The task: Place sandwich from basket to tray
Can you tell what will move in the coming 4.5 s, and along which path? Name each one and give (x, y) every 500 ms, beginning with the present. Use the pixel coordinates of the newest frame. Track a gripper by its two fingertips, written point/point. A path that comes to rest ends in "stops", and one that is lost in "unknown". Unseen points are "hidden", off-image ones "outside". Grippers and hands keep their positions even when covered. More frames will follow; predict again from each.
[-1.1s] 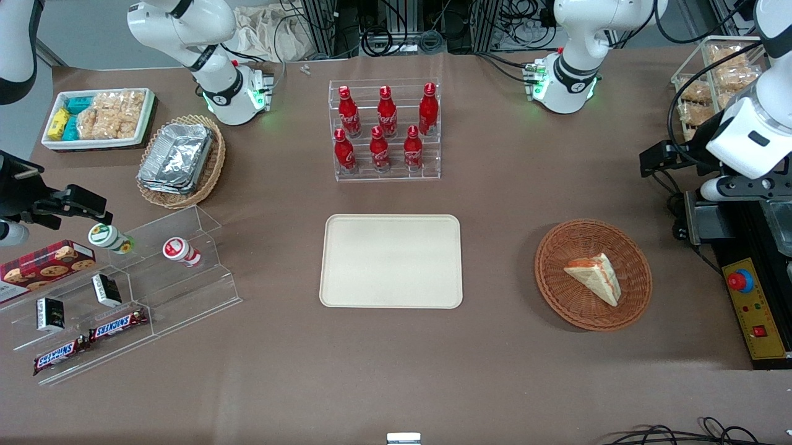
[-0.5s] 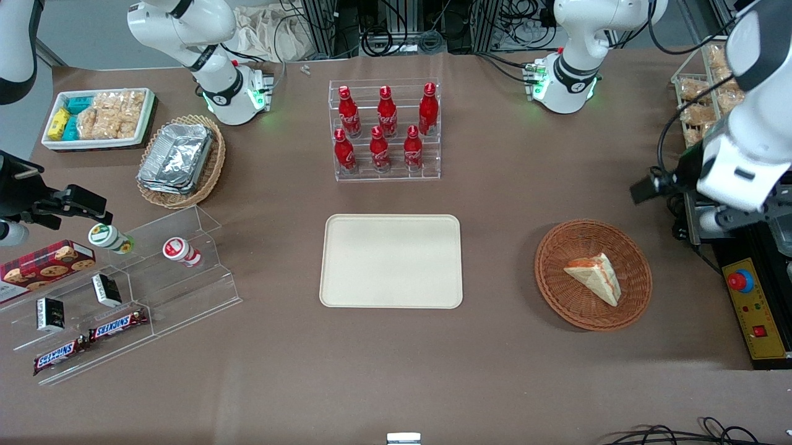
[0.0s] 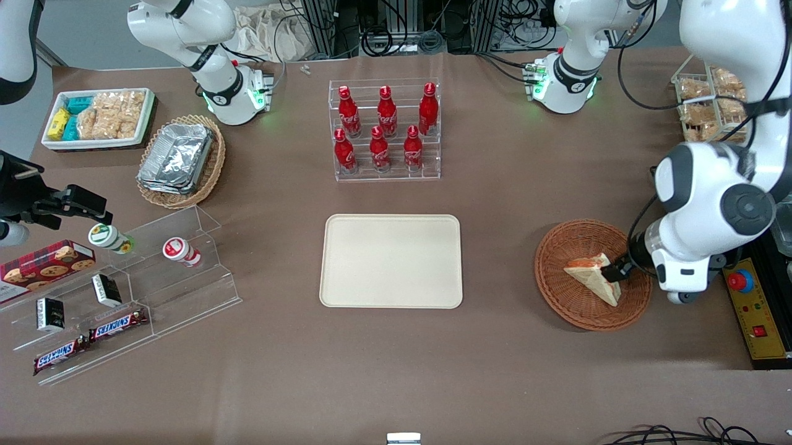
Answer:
triangular sandwich: (596, 276) (596, 276) (598, 274) (558, 247) (466, 244) (452, 251) (448, 256) stops
gripper: (610, 276)/(634, 250) (592, 287)/(613, 263) (594, 279)/(602, 269) (547, 232)/(554, 229) (456, 231)/(463, 232) (449, 239)/(456, 240) (445, 250)/(454, 251) (435, 258)/(466, 256) (479, 223)/(521, 216) (587, 177)/(634, 174)

